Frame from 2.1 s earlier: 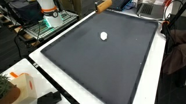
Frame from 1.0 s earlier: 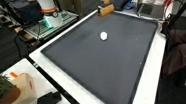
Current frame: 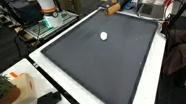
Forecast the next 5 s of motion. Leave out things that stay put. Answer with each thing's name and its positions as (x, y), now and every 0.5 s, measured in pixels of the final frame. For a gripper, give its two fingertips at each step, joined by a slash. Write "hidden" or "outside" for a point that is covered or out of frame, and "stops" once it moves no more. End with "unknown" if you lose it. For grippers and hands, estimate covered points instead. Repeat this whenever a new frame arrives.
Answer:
wooden dough roller: (112, 8) (114, 8) (115, 8) (118, 10) (119, 11) (118, 12) (118, 14) (120, 18) (119, 21) (118, 24) (116, 26)
gripper: outside outside outside outside outside outside outside (130, 3)/(133, 2) (129, 5)/(132, 3) (127, 11)/(130, 9) (126, 14)/(128, 12)

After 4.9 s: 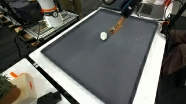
wooden dough roller: (117, 26) (115, 27) (112, 27) (114, 27) (117, 27) (120, 26) (122, 25) (125, 22) (123, 17) (120, 15) (120, 17)
gripper: (126, 13)/(129, 12) (124, 15)/(126, 13) (122, 16)/(124, 14) (124, 15)/(125, 13) (128, 16)/(129, 13) (130, 16)/(131, 14) (130, 15)/(132, 13) (134, 7)/(138, 5) (132, 1)/outside outside outside

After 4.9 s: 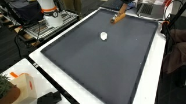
wooden dough roller: (119, 15) (122, 21) (116, 22) (104, 18) (101, 17) (105, 20) (106, 21) (106, 21) (103, 19) (102, 18) (102, 16)
gripper: outside (130, 4)/(134, 2) (120, 4)/(125, 1) (103, 1)/outside (99, 0)/outside (103, 4)/(108, 1) (103, 5)/(108, 2) (103, 7)/(108, 4) (97, 6)/(102, 2) (92, 2)/outside (94, 2)/outside

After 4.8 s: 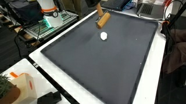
wooden dough roller: (103, 18) (100, 13) (98, 8) (99, 10) (101, 16) (104, 22) (105, 24) (105, 28) (105, 31) (105, 33) (104, 34)
gripper: (93, 2)/outside (92, 5)/(97, 1) outside outside outside (99, 8)/(106, 8) (100, 11)/(107, 11) (102, 18)/(108, 19) (102, 20)/(108, 21) (101, 22)/(108, 23) (101, 24)/(107, 25)

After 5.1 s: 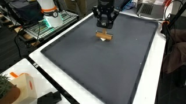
wooden dough roller: (104, 35) (104, 34) (104, 33) (101, 30) (96, 22) (96, 18) (100, 23) (101, 30) (102, 32) (104, 33) (106, 34)
gripper: (101, 24)/(108, 25) (101, 23)/(108, 24) (102, 23)/(108, 24) (100, 22)/(106, 22) (93, 8)/(100, 8) (93, 4)/(100, 3) (100, 12)/(106, 10) (102, 21)/(106, 18) (104, 23)/(108, 20) (106, 23)/(110, 21) (108, 25)/(113, 22)

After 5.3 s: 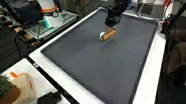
wooden dough roller: (109, 34) (118, 15) (115, 10) (109, 10) (104, 9) (100, 11) (101, 14) (106, 14) (108, 15) (107, 16) (106, 17)
gripper: (111, 23)/(116, 20) outside outside outside outside outside outside outside outside (99, 0)/outside (98, 1)/outside

